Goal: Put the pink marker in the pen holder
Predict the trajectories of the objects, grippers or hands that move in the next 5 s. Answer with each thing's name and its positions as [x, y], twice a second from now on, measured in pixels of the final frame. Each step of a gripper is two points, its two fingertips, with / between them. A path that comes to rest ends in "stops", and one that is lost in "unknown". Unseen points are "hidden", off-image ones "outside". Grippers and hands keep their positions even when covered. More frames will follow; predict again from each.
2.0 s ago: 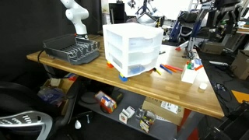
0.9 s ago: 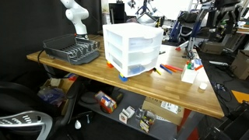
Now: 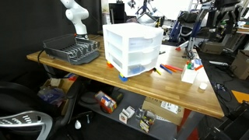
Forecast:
gripper: [227, 33]/[213, 37] [227, 33]/[213, 37] [227, 33]/[213, 37] [211, 42]/[197, 43] [208, 44]/[193, 44] [201, 44]/[186, 43] [185, 49]/[172, 46] [184, 54]/[171, 52] [184, 54]/[171, 52] [179, 60]/[167, 57] [178, 61]/[167, 56]

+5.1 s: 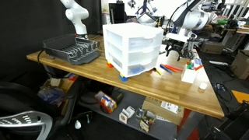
pink marker: [174, 68] [174, 68] [174, 68] [174, 68] [174, 68] [175, 67] [174, 66] [174, 66] [173, 65] [173, 60] [176, 56]
gripper: [178, 61]/[167, 56] [177, 64]/[167, 60] [175, 64]/[169, 58] [174, 64]/[169, 59] [176, 68]/[172, 62] [176, 68]/[172, 62] [175, 67]/[173, 63] [173, 66]/[173, 65] [173, 65]/[173, 65] [172, 60]/[172, 60] [176, 56]/[176, 55]

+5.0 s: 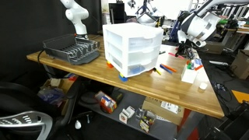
pink marker: [176, 56] [181, 50] [187, 54] [191, 57] [191, 57] [193, 56] [195, 55] [198, 54] [195, 58] [192, 62] [190, 65]
gripper: [176, 56]/[176, 55] [180, 48]/[180, 47] [186, 57]/[186, 56] [191, 58]/[189, 57] [191, 59]/[190, 58] [191, 54]/[190, 52] [198, 53]/[197, 52] [198, 57]/[197, 55] [196, 62]/[194, 61] [192, 64]/[191, 63] [192, 65]/[190, 62]

